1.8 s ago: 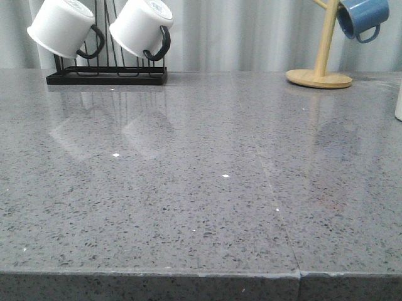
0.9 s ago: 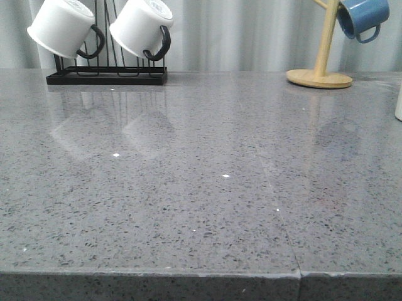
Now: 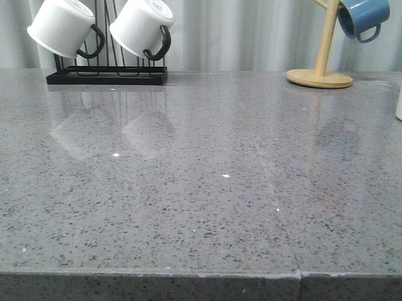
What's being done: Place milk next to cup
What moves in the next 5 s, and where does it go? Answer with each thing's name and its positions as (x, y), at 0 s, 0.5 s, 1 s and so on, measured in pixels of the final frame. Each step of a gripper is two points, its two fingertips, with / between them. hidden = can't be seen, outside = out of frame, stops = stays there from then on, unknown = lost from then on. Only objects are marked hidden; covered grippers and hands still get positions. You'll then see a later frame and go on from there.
white HOME mug: (401, 100) (401, 100) (401, 100) (401, 100) (401, 100) (401, 100) (356, 86) (311, 72) (266, 58) (248, 80) (246, 86)
robot's right gripper: outside outside outside outside outside outside outside (392, 57)/(394, 57) (285, 60)/(287, 59) (266, 86)/(268, 85) (259, 83)/(276, 79)

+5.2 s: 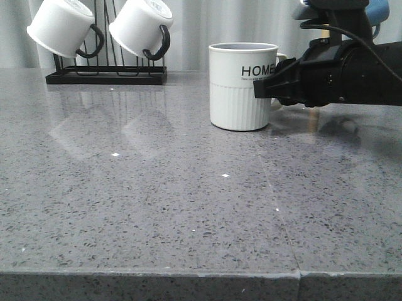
robot's right gripper: (258, 82)/(276, 78) (277, 72)/(296, 68) (374, 30)/(374, 30) outside outside stops

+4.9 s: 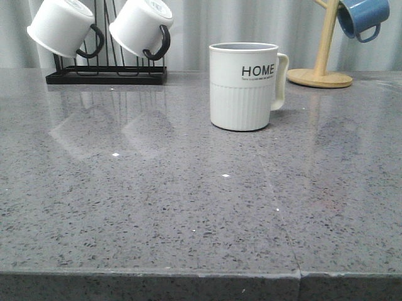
blue and white milk carton: hidden (55, 25) (162, 56) (168, 60) stops
robot's left gripper: outside outside (146, 21)/(182, 14) (148, 26)/(193, 16) (132, 27)/(182, 15) outside outside outside outside outside outside

